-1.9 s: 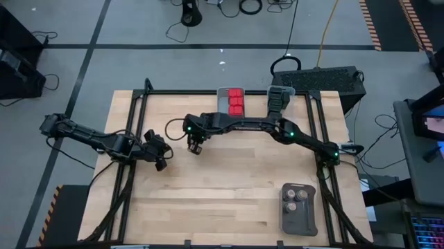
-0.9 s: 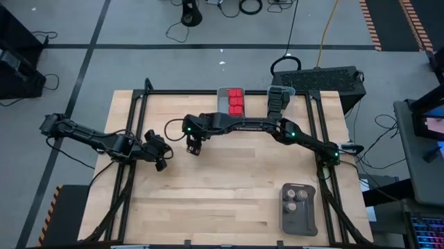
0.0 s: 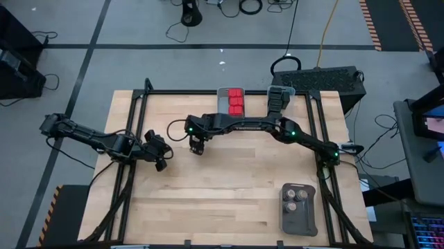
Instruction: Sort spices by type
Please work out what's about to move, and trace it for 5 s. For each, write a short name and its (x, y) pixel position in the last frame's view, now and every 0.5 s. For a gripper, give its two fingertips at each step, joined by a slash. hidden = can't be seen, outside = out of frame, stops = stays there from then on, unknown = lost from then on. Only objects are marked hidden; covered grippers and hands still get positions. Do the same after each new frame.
spice jar with silver lid: hidden hidden hidden hidden hidden hidden hidden hidden (296, 197) (304, 207) (303, 208)
robot's right gripper: (194, 142)/(198, 132) (192, 142)/(196, 132) (194, 141)/(196, 134) (195, 140)/(198, 133) (206, 142)/(208, 135) (226, 152)/(228, 145) (248, 172)/(251, 164) (280, 184)/(285, 178) (295, 201)/(300, 195) (301, 206)/(307, 201) (299, 209)/(305, 204)

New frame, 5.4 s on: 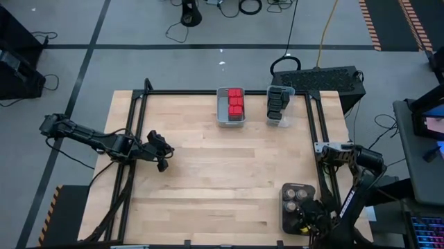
robot's left gripper: (174, 150)/(174, 150) (174, 150)/(174, 150) (174, 150)/(174, 150) (174, 150)/(174, 150) (178, 150)/(178, 151) (183, 152)/(183, 152) (185, 155)/(185, 155) (185, 157)/(185, 157) (184, 151)/(184, 151) (185, 138)/(185, 138) (188, 140)/(188, 140)
robot's right gripper: (298, 207)/(305, 202) (298, 207)/(304, 203) (298, 209)/(307, 202) (299, 207)/(309, 199) (288, 201)/(297, 192) (263, 193)/(269, 181) (234, 184)/(235, 173) (221, 163)/(220, 157) (213, 145)/(213, 145) (219, 137)/(219, 137) (244, 139)/(244, 139)

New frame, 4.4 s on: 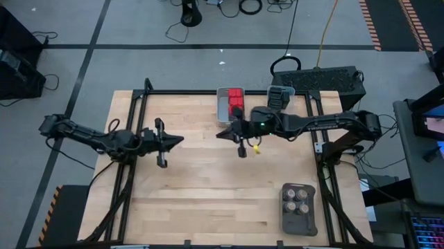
robot's right gripper: (216, 138)/(216, 138) (239, 140)/(239, 140) (259, 141)/(259, 141) (267, 140)/(267, 140) (273, 136)/(273, 136) stops

